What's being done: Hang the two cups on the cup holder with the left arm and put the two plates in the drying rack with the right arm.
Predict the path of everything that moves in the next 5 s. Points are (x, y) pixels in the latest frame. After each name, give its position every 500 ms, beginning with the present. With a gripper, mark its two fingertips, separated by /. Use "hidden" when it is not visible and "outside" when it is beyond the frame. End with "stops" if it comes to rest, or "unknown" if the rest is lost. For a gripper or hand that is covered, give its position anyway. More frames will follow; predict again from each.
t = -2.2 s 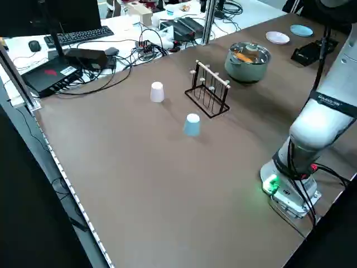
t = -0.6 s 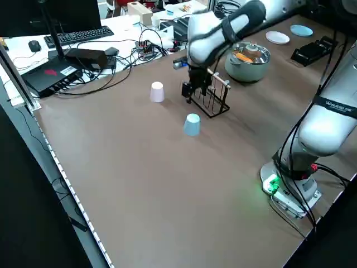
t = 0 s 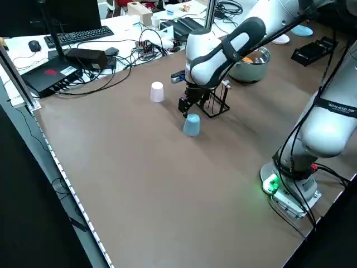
light blue cup: (192, 125) (192, 125) (192, 125) (192, 116) (190, 106) (190, 96) (195, 86) (199, 75) (201, 73) (201, 77) (200, 81)
light blue plate: (302, 31) (302, 31) (302, 31) (304, 27) (306, 22) (310, 19) (318, 24) (326, 29) (330, 33) (329, 35) (329, 38)
left gripper: (186, 118)/(201, 109) (186, 120)/(201, 112) (187, 123)/(201, 115) (186, 114)/(199, 106) (185, 104)/(196, 96) (185, 94)/(195, 86) (190, 84)/(197, 77) (195, 75)/(199, 68) (197, 72)/(200, 65) (197, 75)/(200, 68) (197, 78)/(200, 71)
right gripper: outside outside (310, 31)/(314, 29) (311, 25)/(315, 24) (313, 18)/(316, 18) (316, 13)/(318, 14) (326, 19)/(328, 20) (335, 26)/(337, 27) outside outside outside

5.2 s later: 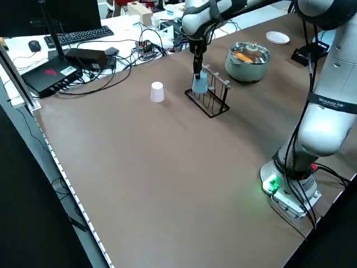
pale pink cup: (157, 92) (157, 92) (157, 92) (157, 92) (157, 92) (156, 91) (156, 90) (166, 80) (179, 69) (190, 58) (191, 64)
pale pink plate: (278, 37) (278, 37) (278, 37) hidden hidden hidden hidden hidden hidden (325, 34) (323, 39)
left gripper: (197, 79)/(200, 73) (183, 78)/(190, 71) (168, 77)/(180, 69) (154, 92)/(169, 86) (151, 94)/(165, 89) (151, 93)/(164, 88) (151, 92)/(162, 87) (162, 82)/(171, 76) (176, 70)/(182, 64) (189, 60)/(193, 53) (190, 66)/(193, 58)

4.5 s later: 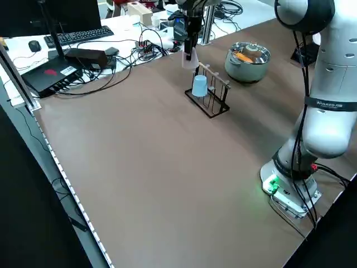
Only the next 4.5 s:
pale pink cup: (190, 58) (191, 63) (191, 67) (191, 69) (191, 73) (190, 79) stops
pale pink plate: (325, 34) (323, 38) (322, 40) stops
left gripper: (189, 60)/(192, 52) (189, 65)/(193, 58) (190, 69)/(194, 61) (190, 72)/(194, 64) (189, 74)/(194, 65) (187, 72)/(193, 63) (185, 55)/(195, 49) (182, 37)/(198, 34) (190, 22)/(208, 20) (199, 11)/(216, 9)

